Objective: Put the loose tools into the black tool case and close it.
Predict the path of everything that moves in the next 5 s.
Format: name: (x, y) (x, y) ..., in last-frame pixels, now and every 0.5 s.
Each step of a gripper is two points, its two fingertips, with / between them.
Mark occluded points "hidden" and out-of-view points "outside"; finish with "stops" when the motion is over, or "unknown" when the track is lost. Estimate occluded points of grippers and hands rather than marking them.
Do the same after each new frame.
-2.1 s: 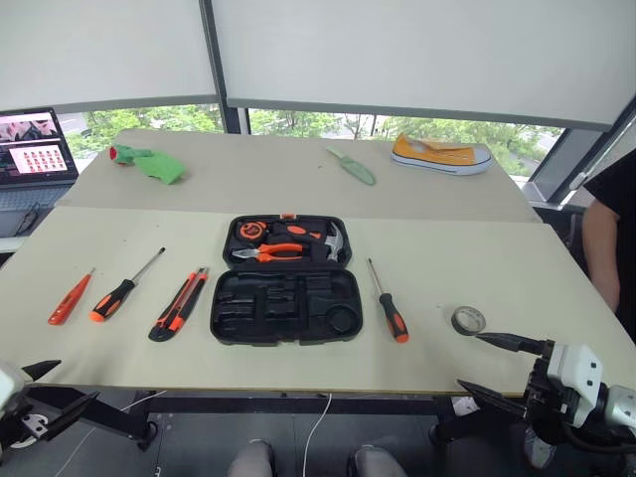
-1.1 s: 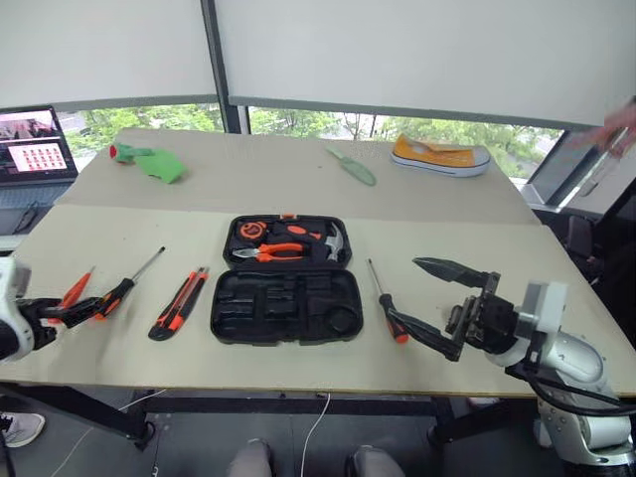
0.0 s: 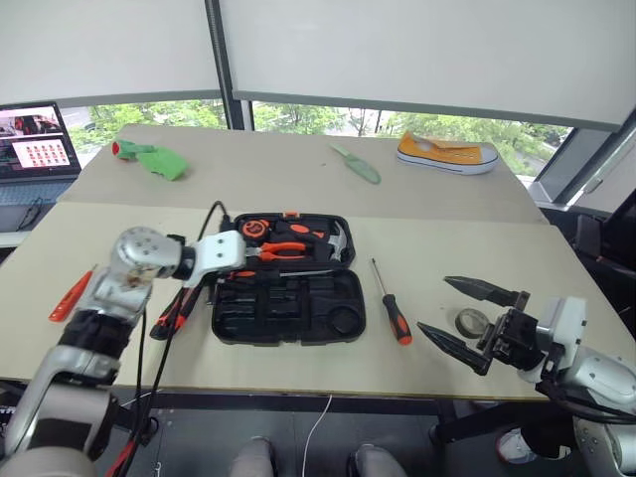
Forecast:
black and orange screwdriver: (272, 274) (271, 278) (272, 279) (273, 280) (276, 282) (273, 283) (273, 283) (271, 284) (265, 285) stops
black and orange screwdriver: (392, 307) (392, 307) (392, 307) (392, 307) (392, 307) (392, 307) (392, 307) (386, 289) (327, 259) (319, 271) (311, 282)
left gripper: (255, 270)/(254, 278) (261, 274)/(259, 282) (266, 269)/(266, 279) (272, 264)/(278, 276) (272, 273)/(273, 284) (234, 276)/(243, 311) (212, 302)/(224, 349) (219, 292)/(234, 337) (198, 287)/(222, 323) (192, 290)/(218, 324) (186, 292)/(214, 325)
right gripper: (443, 278)/(416, 323) (445, 287)/(418, 330) (445, 290)/(418, 333) (445, 295)/(418, 337) (455, 302)/(424, 339) (480, 314)/(440, 339) (450, 324)/(420, 338) (400, 303)/(387, 312) (356, 262)/(351, 282) (338, 262)/(334, 279) (320, 262)/(317, 275)

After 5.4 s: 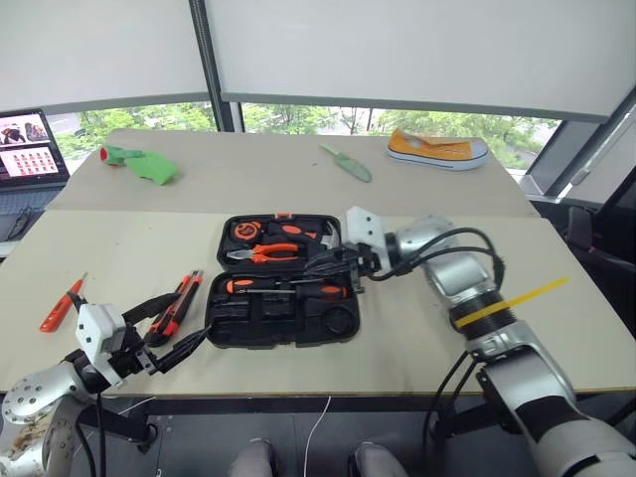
orange voltage tester pen: (71, 299) (71, 299) (71, 299) (75, 295) (84, 283) (94, 272) (177, 271) (258, 301) stops
left gripper: (181, 294)/(212, 326) (177, 296)/(210, 328) (99, 334)/(120, 356) (28, 365)/(32, 376) (57, 323)/(63, 332) (86, 282)/(94, 289) (175, 267)/(178, 277) (248, 296)/(246, 305) (249, 297)/(247, 308) (249, 257)/(248, 292) (256, 284)/(256, 297)
right gripper: (306, 261)/(303, 272) (281, 283)/(280, 288) (331, 285)/(325, 306) (391, 278)/(376, 321) (390, 271)/(374, 317) (389, 263)/(372, 314) (405, 261)/(386, 312) (411, 266)/(393, 315) (407, 269)/(389, 318) (405, 273)/(389, 322) (398, 274)/(383, 322)

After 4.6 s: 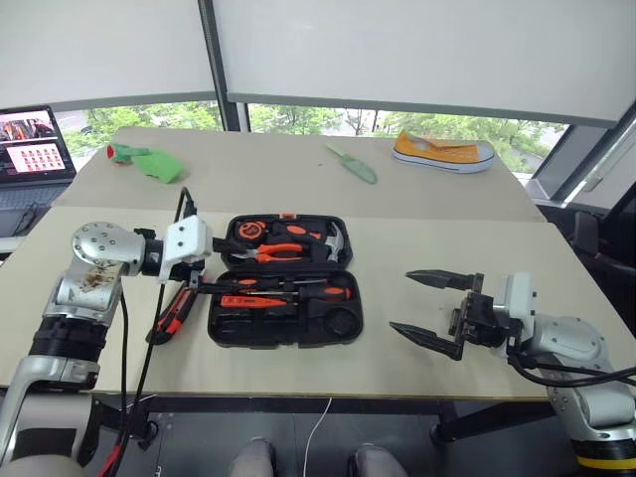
orange and black utility knife: (179, 305) (179, 305) (179, 305) (179, 305) (179, 305) (175, 287) (214, 281) (241, 301) (268, 321) (273, 325) (273, 326)
left gripper: (248, 247)/(248, 288) (257, 293)/(257, 299) (251, 296)/(251, 302) (152, 313)/(172, 321) (93, 322)/(132, 332) (134, 292)/(159, 308) (207, 275)/(213, 297) (235, 273)/(237, 304) (263, 272)/(261, 312) (281, 312)/(280, 321) (280, 312)/(278, 320)
right gripper: (404, 274)/(389, 323) (396, 274)/(382, 322) (399, 275)/(384, 320) (401, 275)/(386, 322) (399, 262)/(384, 316) (399, 263)/(386, 317) (404, 280)/(397, 335) (408, 281)/(399, 333) (411, 281)/(401, 331) (411, 280)/(398, 327) (416, 289)/(402, 335)

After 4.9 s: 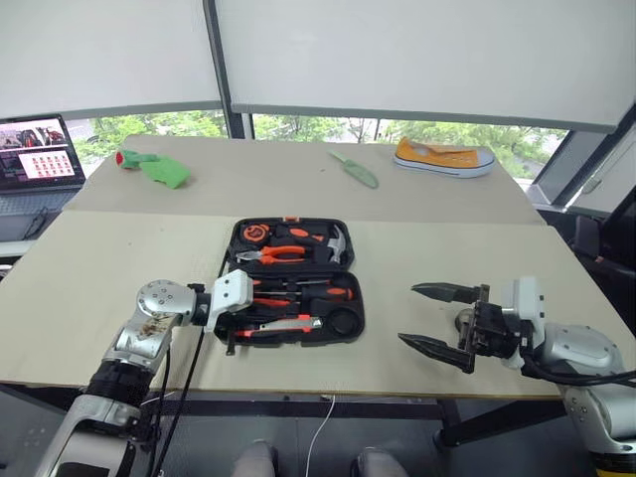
black and orange screwdriver: (268, 285) (268, 285) (268, 285) (268, 285) (268, 285) (268, 285) (268, 285) (268, 285) (268, 285) (279, 306) (279, 310)
black and orange screwdriver: (308, 293) (308, 293) (308, 293) (308, 293) (308, 293) (308, 293) (308, 293) (308, 293) (308, 293) (319, 318) (320, 321)
orange voltage tester pen: (258, 302) (258, 302) (257, 305) (257, 305) (257, 305) (257, 305) (257, 305) (257, 305) (257, 305) (263, 328) (264, 333)
orange and black utility knife: (273, 326) (273, 327) (270, 329) (270, 329) (270, 329) (270, 329) (270, 329) (270, 329) (270, 329) (279, 356) (280, 361)
roll of black tape: (470, 321) (470, 321) (470, 321) (477, 326) (448, 322) (350, 319) (343, 326) (344, 323) (344, 323) (356, 352) (358, 356)
black tool case: (287, 281) (287, 281) (287, 281) (287, 281) (287, 281) (287, 281) (287, 281) (287, 281) (287, 283) (297, 305) (298, 310)
left gripper: (279, 311)/(277, 319) (282, 317)/(281, 322) (224, 300)/(232, 343) (257, 308)/(263, 359) (261, 311)/(267, 362) (252, 312)/(260, 359) (243, 310)/(255, 357) (184, 264)/(202, 275) (228, 268)/(231, 273) (229, 286)/(231, 291) (211, 284)/(212, 289)
right gripper: (410, 288)/(397, 335) (439, 292)/(420, 336) (545, 354)/(511, 383) (471, 322)/(454, 354) (442, 322)/(437, 331) (348, 321)/(342, 332) (342, 326)/(338, 338) (376, 268)/(368, 293) (349, 264)/(347, 271) (364, 285)/(363, 292) (379, 278)/(378, 283)

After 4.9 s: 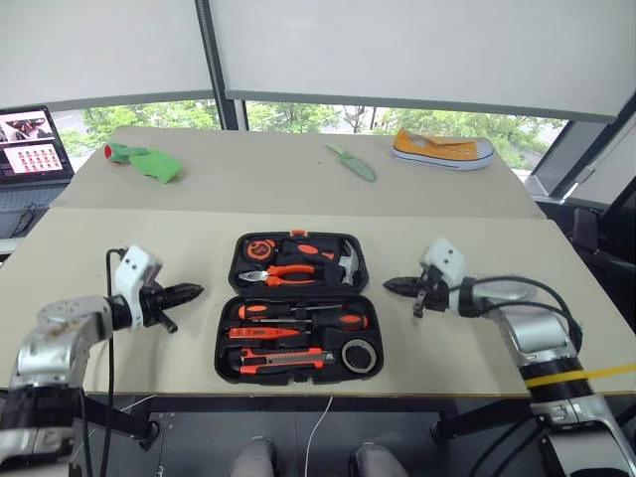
black and orange screwdriver: (280, 310) (276, 310) (277, 308) (280, 296) (280, 294) hidden hidden hidden hidden hidden hidden
black and orange screwdriver: (321, 321) (317, 321) (319, 319) (321, 302) (319, 302) hidden hidden hidden hidden hidden hidden
orange voltage tester pen: (265, 333) (260, 334) (262, 331) (266, 314) (266, 313) hidden hidden hidden hidden hidden hidden
orange and black utility knife: (281, 361) (277, 362) (279, 359) (283, 336) (281, 338) hidden hidden hidden hidden hidden hidden
roll of black tape: (359, 356) (355, 356) (357, 354) (360, 328) (356, 332) hidden hidden hidden hidden hidden hidden
black tool case: (299, 310) (295, 310) (296, 307) (299, 285) (297, 300) (303, 310) (300, 313) (303, 296) (303, 292) (303, 295) (297, 294)
left gripper: (203, 286)/(204, 290) (244, 275)/(244, 282) (245, 266)/(245, 272) (240, 256)/(240, 262) (215, 273)/(223, 284) (203, 262)/(211, 271) (229, 258)/(230, 262) (227, 274)/(228, 278) (295, 286)/(295, 289) (315, 289)/(315, 293) (310, 288)/(310, 292)
right gripper: (384, 282)/(383, 286) (361, 263)/(361, 268) (352, 268)/(352, 274) (356, 252)/(356, 258) (380, 270)/(374, 282) (398, 318)/(394, 327) (361, 364)/(360, 369) (365, 310)/(364, 314) (358, 314)/(357, 318) (335, 326)/(334, 330) (323, 326)/(322, 330)

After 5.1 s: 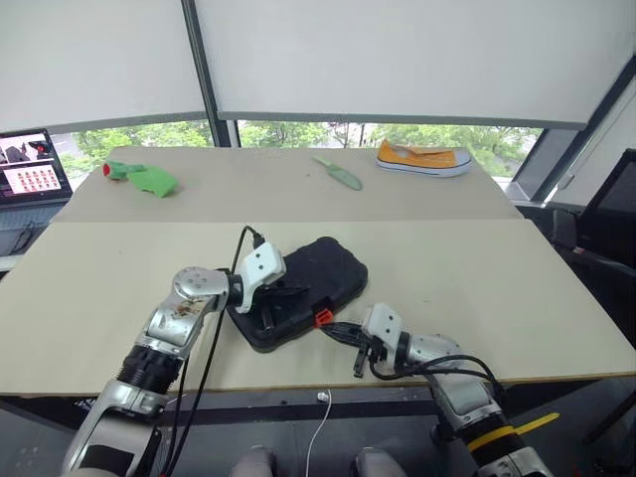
left gripper: (308, 287)/(308, 291) (307, 291)/(307, 295) (306, 293)/(306, 297) (305, 293)/(305, 297) (302, 292)/(302, 296) (302, 289)/(302, 293) (303, 288)/(303, 292) (285, 291)/(288, 299) (233, 296)/(245, 314) (182, 301)/(202, 328) (144, 321)/(170, 351)
right gripper: (321, 325)/(320, 329) (323, 323)/(322, 327) (325, 325)/(324, 329) (331, 339)/(330, 343) (321, 329)/(320, 333) (312, 326)/(311, 330) (315, 319)/(314, 324) (334, 309)/(332, 319) (365, 300)/(359, 324) (395, 291)/(387, 329) (420, 282)/(410, 324)

